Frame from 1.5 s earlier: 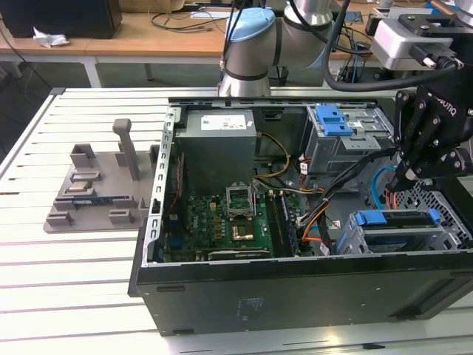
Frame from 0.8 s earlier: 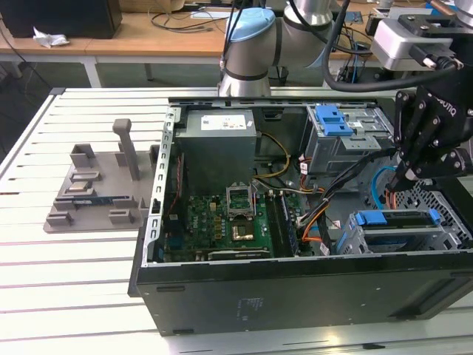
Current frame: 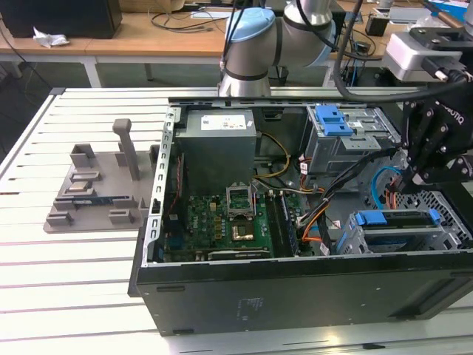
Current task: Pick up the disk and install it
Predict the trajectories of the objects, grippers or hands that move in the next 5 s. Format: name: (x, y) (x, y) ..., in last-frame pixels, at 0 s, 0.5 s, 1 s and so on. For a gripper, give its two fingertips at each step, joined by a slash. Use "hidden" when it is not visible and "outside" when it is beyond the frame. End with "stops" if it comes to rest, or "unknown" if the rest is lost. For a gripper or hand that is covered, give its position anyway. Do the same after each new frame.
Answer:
gripper: (407, 189)/(407, 189) (417, 190)/(418, 191) (422, 190)/(422, 191) (422, 190)/(423, 191) (420, 186)/(425, 195) (431, 173)/(444, 191) (414, 158)/(425, 174) (407, 166)/(418, 182) (407, 166)/(417, 181) (411, 172)/(413, 176) (411, 172)/(413, 176)

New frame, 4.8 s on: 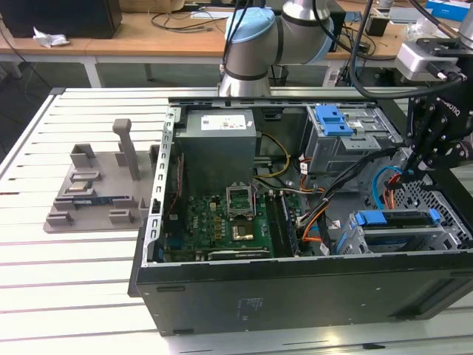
black power connector with red and orange wires: (408, 177) (409, 178) (409, 179) (410, 180) (411, 181) (411, 183) (412, 184) (414, 188) (417, 193) (419, 198) (416, 200)
gripper: (411, 172)/(413, 176) (412, 174)/(414, 178) (414, 177)/(416, 180) (414, 178)/(416, 181) (414, 178)/(417, 182) (414, 179)/(417, 182) (415, 180)/(418, 184) (417, 184)/(420, 188) (420, 191)/(422, 194) (421, 195)/(424, 199) (418, 197)/(420, 201)

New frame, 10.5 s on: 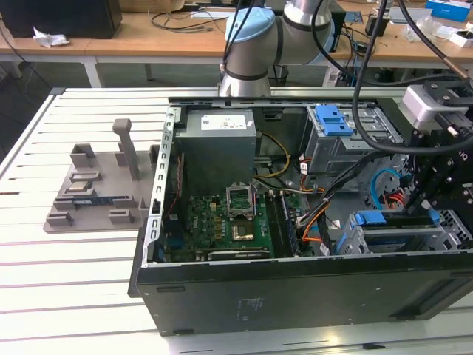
gripper: (412, 207)/(415, 211) (411, 205)/(416, 214) (417, 198)/(422, 206) (420, 193)/(426, 202) (427, 184)/(433, 193) (437, 172)/(444, 180) (446, 167)/(447, 168) (447, 166)/(447, 166) (447, 166)/(447, 166) (445, 164)/(449, 169) (441, 158)/(454, 174)

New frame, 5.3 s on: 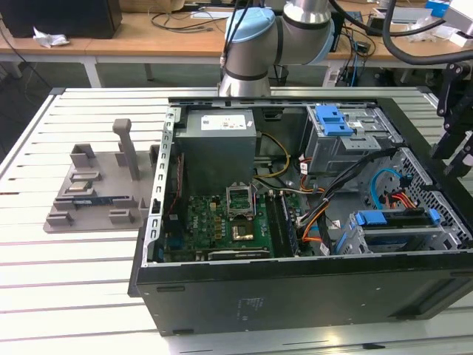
gripper: (440, 158)/(453, 174) (438, 159)/(450, 174) (436, 160)/(448, 176) (434, 162)/(446, 177) (432, 162)/(444, 178) (429, 162)/(440, 177) (424, 164)/(435, 179) (414, 167)/(425, 182) (406, 171)/(415, 185) (404, 173)/(413, 188) (406, 177)/(410, 184)

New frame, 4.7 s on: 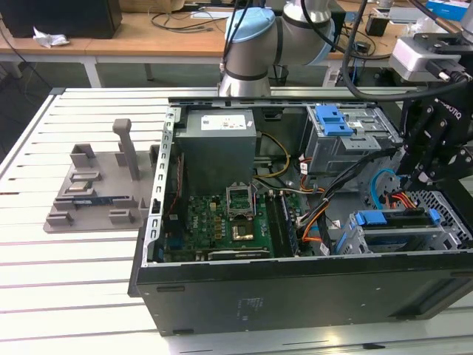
gripper: (404, 173)/(413, 188) (407, 179)/(409, 182) (407, 179)/(409, 182) (405, 179)/(407, 182) (404, 179)/(406, 183) (402, 180)/(404, 183) (400, 180)/(402, 184) (398, 181)/(400, 184) (394, 181)/(396, 185) (394, 182)/(396, 185) (394, 186)/(396, 190)

